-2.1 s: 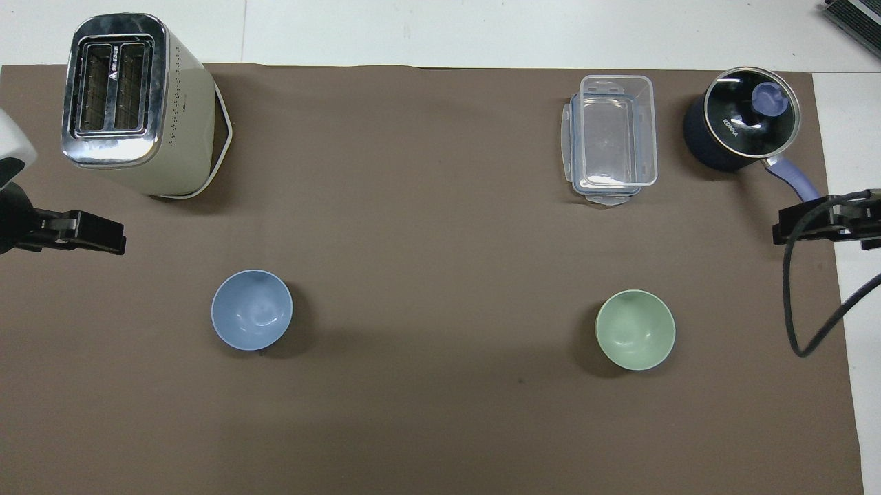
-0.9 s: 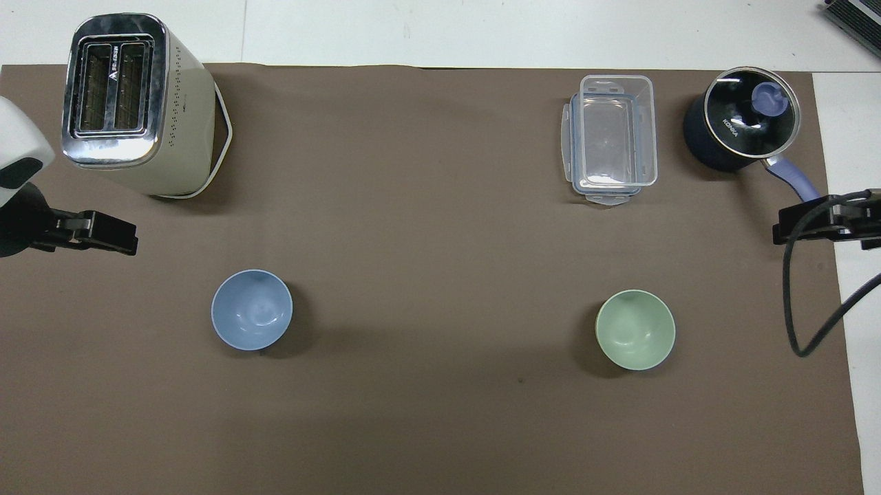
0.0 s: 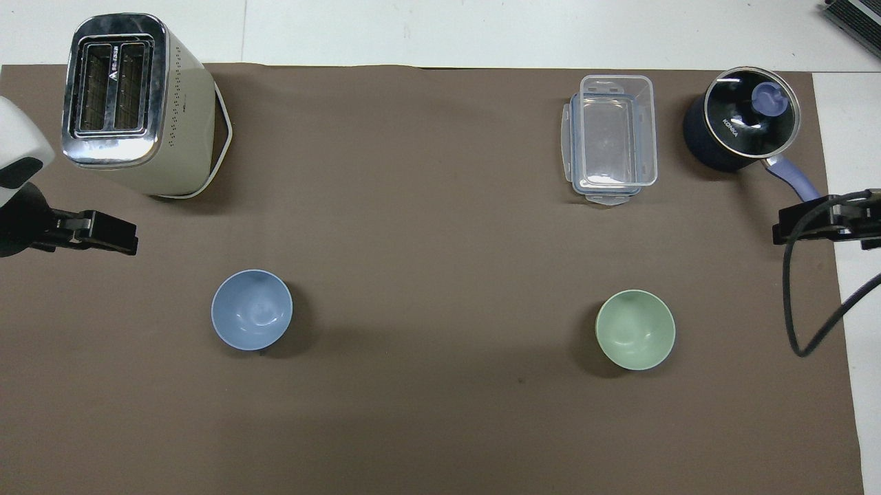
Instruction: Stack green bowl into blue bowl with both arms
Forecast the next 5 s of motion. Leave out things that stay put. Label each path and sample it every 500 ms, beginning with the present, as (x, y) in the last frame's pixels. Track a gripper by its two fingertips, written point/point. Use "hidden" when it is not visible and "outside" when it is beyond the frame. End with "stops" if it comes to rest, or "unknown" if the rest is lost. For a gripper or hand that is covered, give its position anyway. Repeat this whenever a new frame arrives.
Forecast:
blue bowl: (252, 309) (252, 309) (252, 309) (252, 309) (252, 309) (252, 309) (252, 309) (253, 308) (261, 295) (272, 296) (357, 324)
robot's left gripper: (127, 245)/(51, 243) (127, 244)/(50, 243) (132, 243)/(58, 242) (147, 247)/(77, 247) (175, 258)/(113, 255) (204, 267)/(150, 262) (230, 286)/(181, 281) (254, 296)/(225, 292) (231, 286)/(227, 286) (233, 283)/(229, 282) (334, 312)/(330, 312)

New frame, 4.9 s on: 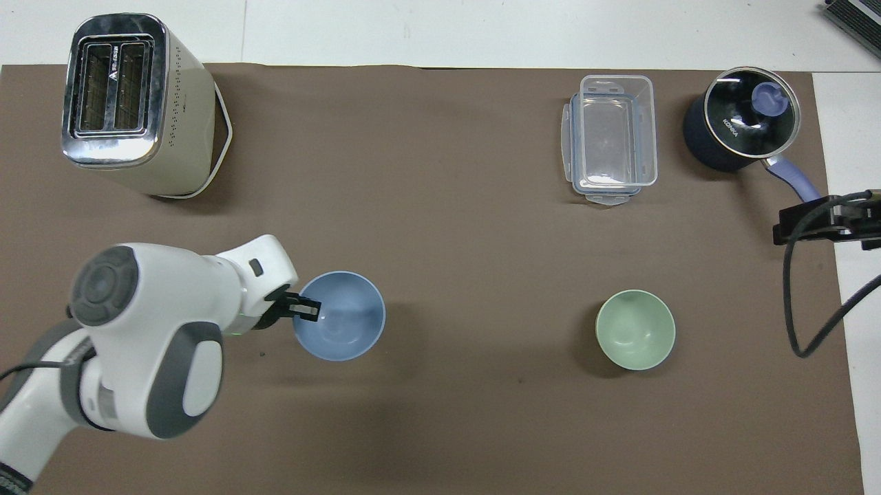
blue bowl: (339, 315) (423, 360) (419, 352) stops
robot's left gripper: (310, 303)/(307, 302) (394, 344)/(391, 344) (399, 319)/(366, 314) (298, 264)/(248, 262) (159, 241)/(98, 239) (95, 227)/(18, 228) stops
robot's right gripper: (865, 239)/(781, 235) (865, 239)/(781, 235) (865, 239)/(781, 235) (865, 239)/(781, 235) (864, 239)/(781, 234) (851, 243)/(770, 239) (810, 275)/(737, 271) (753, 301)/(691, 298) (713, 324)/(659, 321) (692, 328)/(643, 325) (673, 328)/(654, 327)

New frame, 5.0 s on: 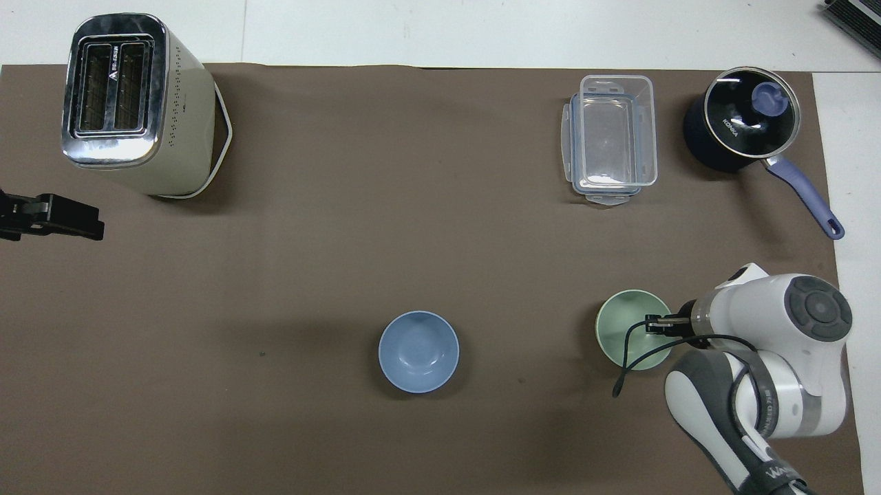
green bowl: (635, 330) (629, 326) (539, 335) (450, 343) (419, 341) (418, 343) (418, 347) stops
robot's right gripper: (675, 328)/(653, 327) (668, 327)/(666, 327) (609, 323)/(606, 323) (492, 344)/(490, 344) (464, 339)/(461, 339) (464, 345)/(461, 345) (461, 349)/(458, 349) (467, 351)/(449, 349) (523, 336)/(467, 328) (682, 276)/(615, 264) (803, 219)/(723, 205)

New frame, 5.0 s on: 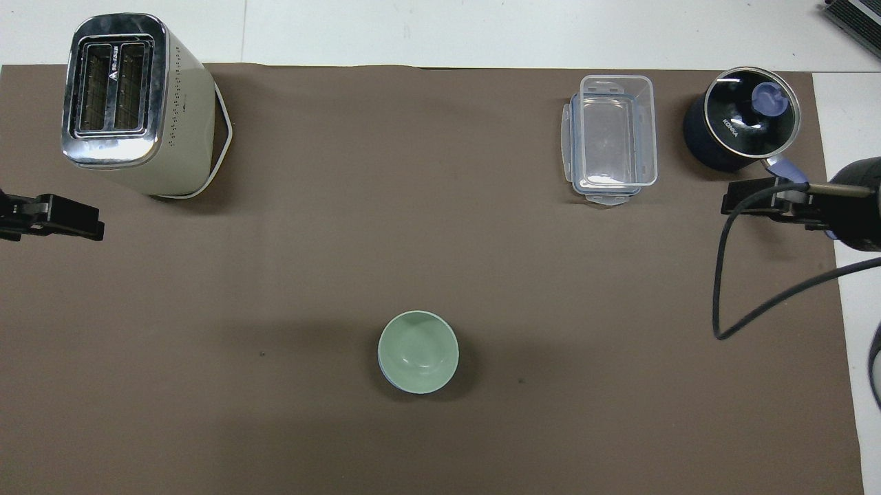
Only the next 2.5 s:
robot's right gripper: (810, 218)/(730, 204) (844, 207)/(758, 196) (844, 221)/(757, 211) (842, 237)/(756, 226) (844, 246)/(757, 235) (843, 246)/(757, 236)

